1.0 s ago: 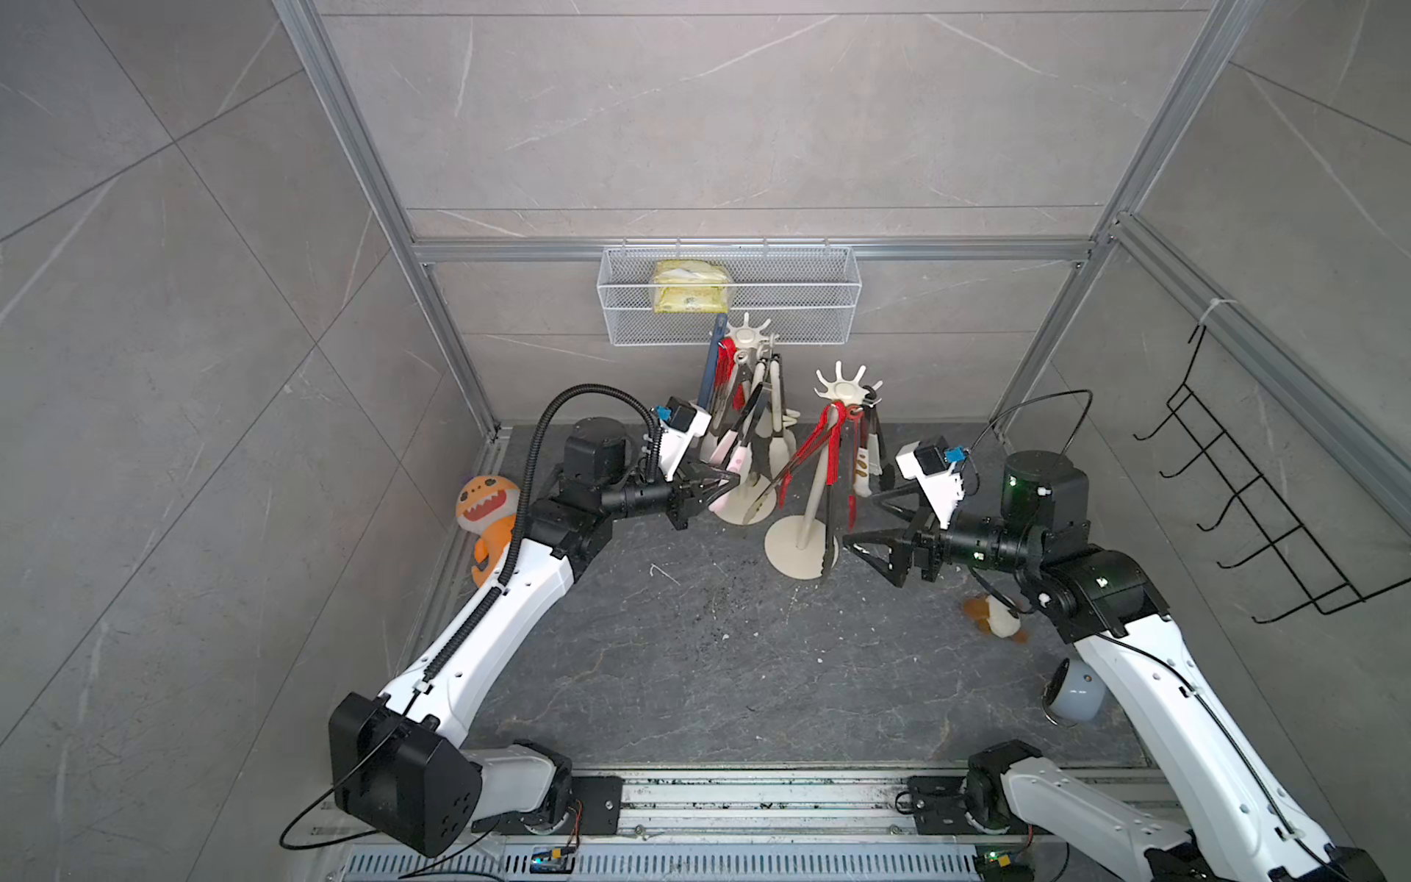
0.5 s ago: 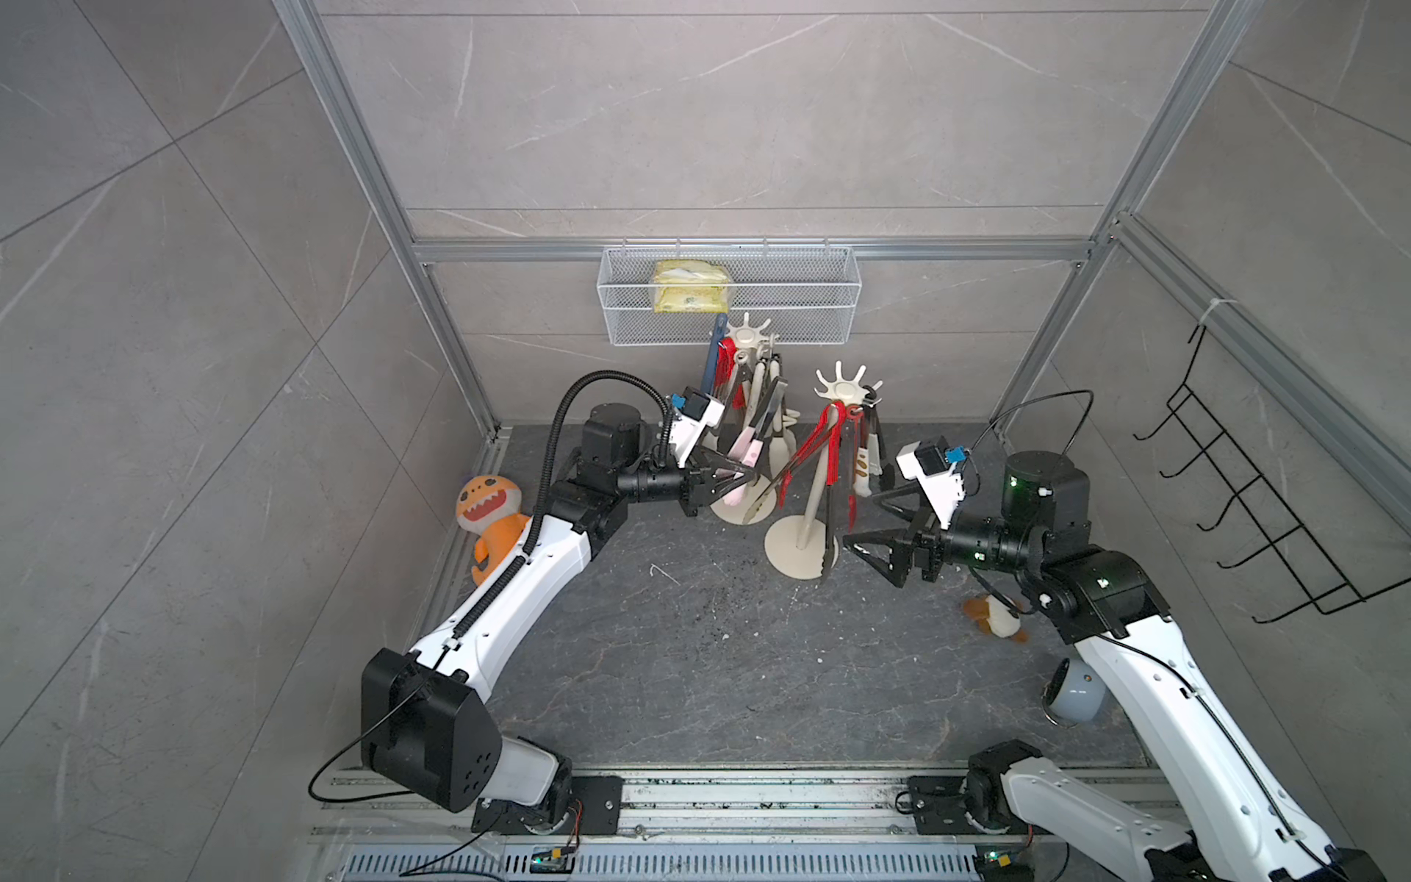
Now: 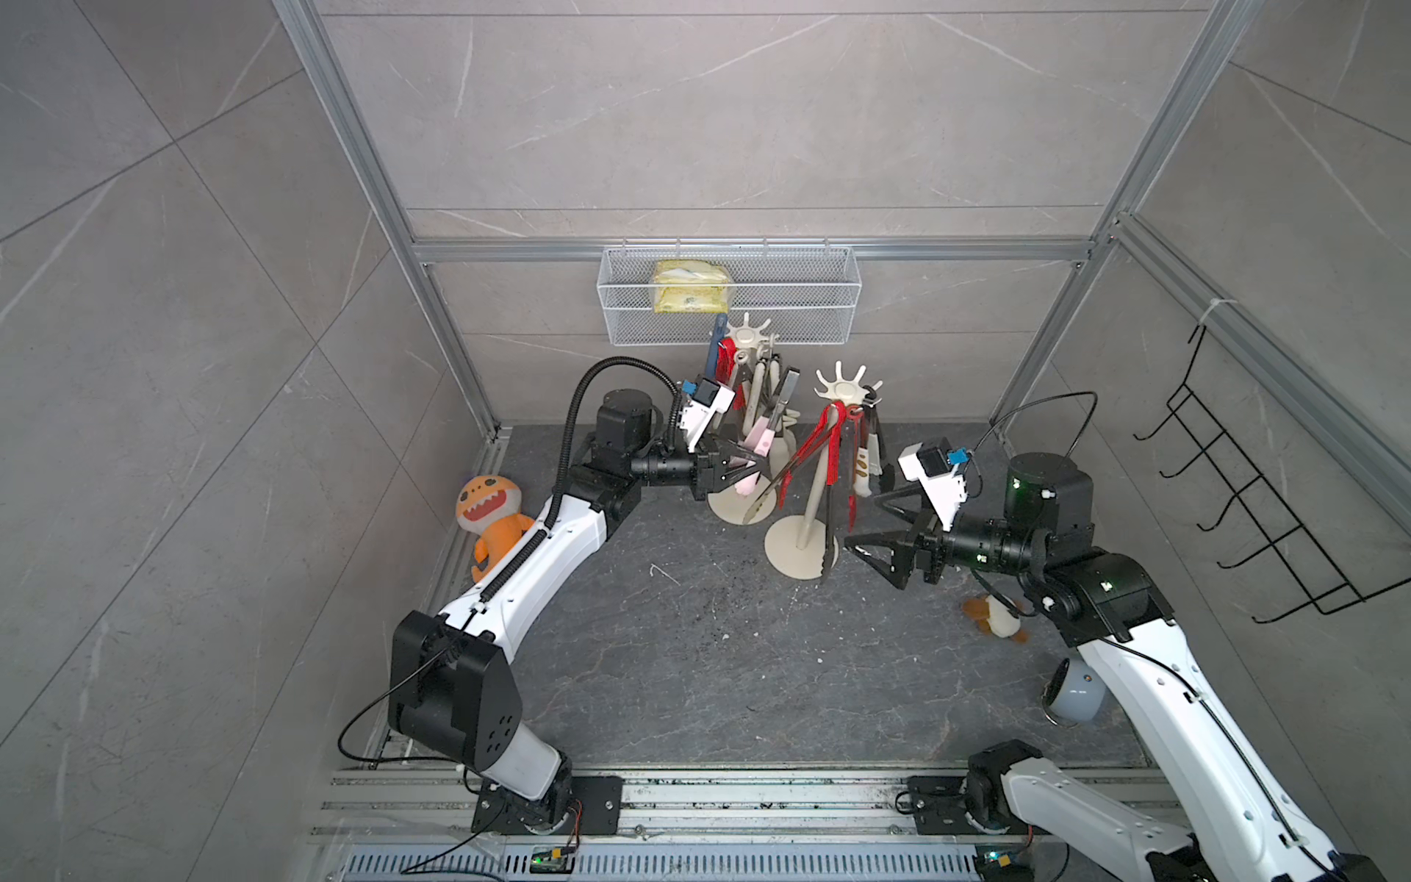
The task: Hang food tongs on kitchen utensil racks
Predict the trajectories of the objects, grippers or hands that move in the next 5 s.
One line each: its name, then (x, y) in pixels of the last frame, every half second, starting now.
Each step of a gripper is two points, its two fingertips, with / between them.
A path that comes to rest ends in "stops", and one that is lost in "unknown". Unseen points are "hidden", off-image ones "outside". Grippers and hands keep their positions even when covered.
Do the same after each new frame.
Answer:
robot's left gripper: (764, 462)/(765, 464) (779, 468)/(780, 470) (784, 470)/(785, 471) (786, 478)/(787, 479) (779, 477)/(787, 488) (732, 449)/(763, 479) (662, 474)/(712, 500) (606, 514)/(665, 533) (555, 562)/(618, 566) (543, 591)/(603, 591) (539, 572)/(596, 570)
robot's right gripper: (846, 541)/(873, 501) (846, 541)/(873, 501) (846, 543)/(873, 503) (846, 544)/(873, 503) (847, 546)/(874, 504) (850, 544)/(882, 506) (851, 543)/(891, 511) (900, 520)/(957, 506) (947, 530)/(1006, 541) (933, 552)/(985, 565) (901, 549)/(952, 553)

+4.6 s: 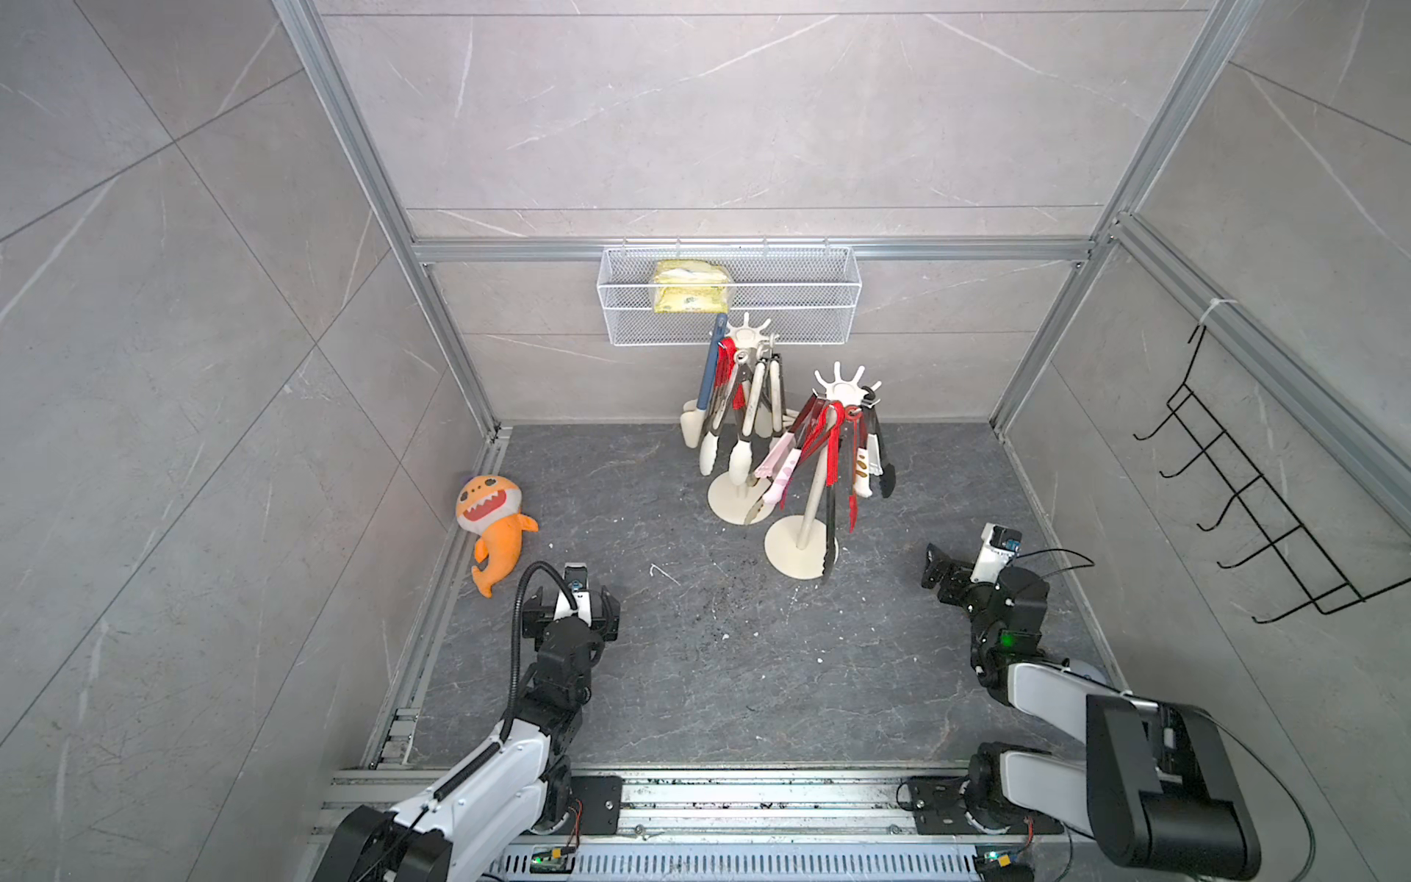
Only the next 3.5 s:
robot's left gripper: (541, 590)/(601, 589) (541, 569)/(597, 567) (532, 552)/(586, 547) (533, 558)/(586, 551) (532, 558)/(586, 552) (532, 558)/(586, 552) (546, 564)/(598, 562) (537, 552)/(590, 548)
robot's right gripper: (929, 547)/(981, 558) (900, 546)/(951, 549) (890, 536)/(944, 537) (891, 538)/(945, 540) (891, 538)/(945, 540) (891, 538)/(945, 540) (881, 549)/(933, 543) (891, 537)/(945, 537)

